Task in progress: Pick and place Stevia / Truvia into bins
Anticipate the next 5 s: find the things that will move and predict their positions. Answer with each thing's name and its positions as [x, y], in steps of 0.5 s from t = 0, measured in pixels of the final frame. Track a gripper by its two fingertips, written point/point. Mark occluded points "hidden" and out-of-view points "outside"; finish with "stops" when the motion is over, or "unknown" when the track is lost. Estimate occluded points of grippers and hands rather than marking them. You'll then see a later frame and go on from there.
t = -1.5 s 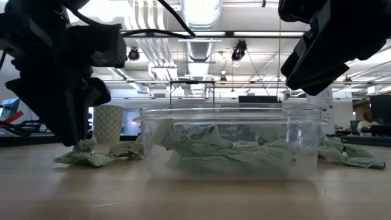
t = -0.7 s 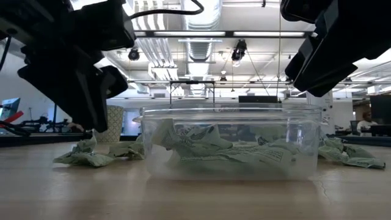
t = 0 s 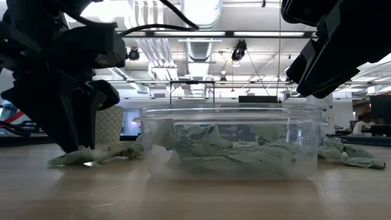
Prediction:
small crumpled green sweetener packet: [92, 152] [101, 135] [111, 119] [99, 152] [100, 147] [99, 138] [106, 120] [155, 63] [191, 83] [197, 141] [197, 141]
long green sweetener packet: [77, 158] [90, 141] [103, 123] [89, 157] [90, 153] [94, 150] [97, 152] stops
robot's left gripper: [88, 149]/[76, 150] [83, 149]/[82, 149] [105, 121]/[105, 121] [96, 140]/[86, 139] [90, 157]/[80, 160] [85, 155]/[84, 155] [91, 146]/[90, 146] [180, 28]/[180, 27] [189, 70]/[187, 64] [183, 75]/[181, 57] [167, 78]/[163, 62]
robot's right gripper: [307, 86]/[301, 92] [307, 86]/[301, 92] [307, 87]/[301, 92] [306, 87]/[301, 92] [306, 86]/[301, 91] [306, 86]/[301, 91] [306, 87]/[301, 92] [311, 92]/[306, 97] [326, 97]/[320, 102] [379, 118]/[374, 121] [380, 135]/[364, 141]

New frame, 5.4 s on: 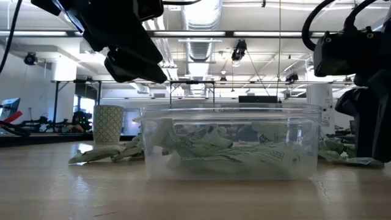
green sweetener packet: [359, 161] [356, 146] [329, 101] [277, 69] [249, 87] [241, 111] [235, 131] stops
robot's left gripper: [163, 78]/[159, 62] [154, 71]/[150, 54] [97, 80]/[88, 62] [102, 87]/[95, 73] [103, 88]/[95, 74] [94, 89]/[84, 73] outside outside outside stops
robot's right gripper: [380, 167]/[363, 167] [363, 164]/[363, 164] [331, 75]/[331, 75] [280, 76]/[280, 76] [262, 98]/[262, 98] [264, 92]/[258, 99] [311, 85]/[302, 91] [315, 96]/[310, 98] stops

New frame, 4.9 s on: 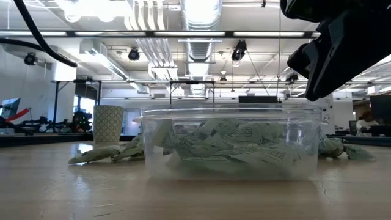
flat green sweetener packet: hidden hidden hidden [161, 60] [175, 68] [183, 88] [211, 114] stops
robot's left gripper: outside outside outside [172, 55]/[173, 53] [185, 64]/[185, 63] [188, 81]/[189, 80] [188, 84]/[188, 68] [153, 48]/[147, 19] [120, 71]/[112, 48] [121, 78]/[114, 57] [121, 78]/[114, 58]
robot's right gripper: [315, 96]/[309, 98] [315, 96]/[309, 98] [315, 96]/[309, 98] [318, 99]/[312, 101] [337, 123]/[334, 124] [340, 129]/[339, 128] [348, 131]/[347, 131] [340, 132]/[338, 133] [336, 129]/[332, 133] [327, 135]/[326, 139] [326, 135]/[324, 137]

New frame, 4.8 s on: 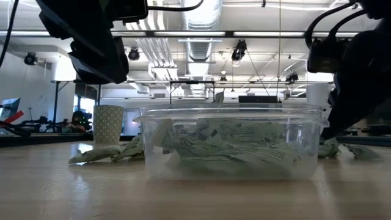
green sweetener packet with logo: [320, 148] [320, 148] [321, 148] [321, 148] [318, 149] [317, 149] [307, 125] [274, 79] [238, 81] [224, 116] [223, 132]
green sweetener packet: [362, 152] [363, 152] [364, 152] [364, 152] [364, 152] [371, 152] [376, 152] stops
robot's left gripper: [121, 78]/[114, 57] [121, 78]/[114, 58] [123, 79]/[117, 59] [124, 79]/[118, 60] [127, 80]/[122, 62] [128, 80]/[122, 62] [128, 81]/[122, 62] [128, 81]/[122, 62] [128, 80]/[123, 61] [128, 79]/[123, 60] [118, 91]/[113, 75]
robot's right gripper: [325, 134]/[323, 137] [324, 128]/[321, 130] [327, 136]/[324, 137] [326, 138]/[322, 137] [327, 142]/[325, 141] [335, 149]/[334, 149] [322, 130]/[322, 130] [275, 66]/[275, 66] [240, 79]/[240, 79] [235, 106]/[235, 106] [264, 84]/[257, 92]

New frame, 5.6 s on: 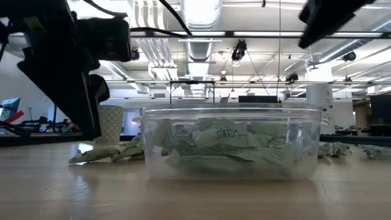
long green sweetener packet: [97, 154] [97, 154] [134, 104] [182, 41] [195, 69] [202, 97] [208, 122] [209, 127] stops
green sweetener packet: [376, 152] [376, 152] [376, 152] [376, 152] [376, 152] [376, 152] [376, 152] [372, 142] [368, 129] [363, 116] [307, 98]
robot's left gripper: [96, 134]/[90, 129] [94, 161]/[87, 160] [91, 151]/[90, 151] [178, 50]/[178, 48] [190, 79]/[189, 76] [186, 84]/[185, 68] [177, 92]/[177, 77] [172, 98]/[171, 83] [171, 98]/[170, 83] [134, 110]/[127, 93] [105, 123]/[96, 110]
robot's right gripper: [306, 41]/[301, 47] [350, 55]/[345, 63] [354, 68]/[350, 72] [367, 119]/[367, 121] [363, 121]/[362, 124] [362, 125]/[366, 131] [364, 124]/[374, 133] [369, 154]/[380, 161] [373, 156]/[374, 157] [357, 115]/[357, 115] [285, 46]/[285, 46]

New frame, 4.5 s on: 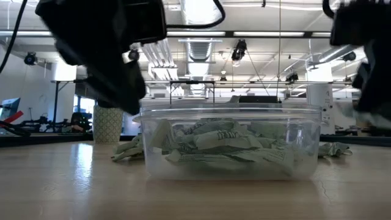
green sweetener packet: [363, 116] [307, 98] [265, 85] [276, 98] [283, 136] stops
green sweetener packet: [134, 145] [134, 145] [134, 145] [134, 145] [134, 145] [134, 145] [134, 145] [129, 145] [124, 144] [154, 83] [197, 45]
robot's left gripper: [134, 110]/[127, 93] [105, 123]/[96, 110] [92, 126]/[83, 115] [93, 125]/[84, 115] [114, 125]/[110, 120] [117, 133]/[117, 134] [120, 144]/[119, 145] [113, 153]/[112, 154] [110, 149]/[110, 149] [158, 47]/[158, 47] [184, 57]/[184, 57]
robot's right gripper: [357, 115]/[357, 115] [285, 46]/[285, 46] [257, 83]/[257, 83] [274, 89]/[271, 91] [262, 66]/[256, 75] [268, 59]/[263, 65] [268, 63]/[265, 67] [269, 65]/[266, 69] [286, 84]/[283, 86] [335, 103]/[333, 103] [335, 94]/[334, 95]

